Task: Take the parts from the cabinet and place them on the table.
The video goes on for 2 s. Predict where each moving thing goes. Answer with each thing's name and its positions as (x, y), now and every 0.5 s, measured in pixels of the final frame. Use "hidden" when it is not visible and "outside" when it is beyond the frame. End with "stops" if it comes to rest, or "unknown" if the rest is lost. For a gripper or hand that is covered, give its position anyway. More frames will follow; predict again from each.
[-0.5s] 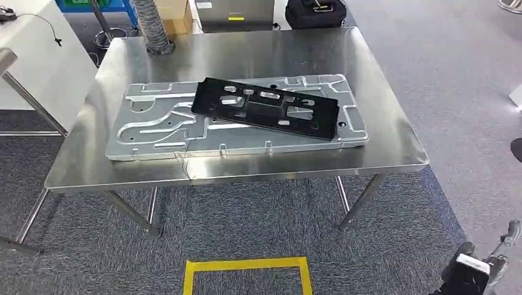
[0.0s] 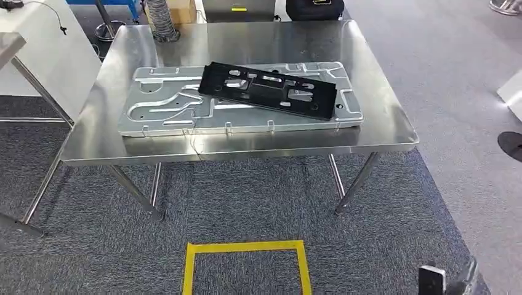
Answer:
robot's right hand: (465, 256) outside outside outside outside

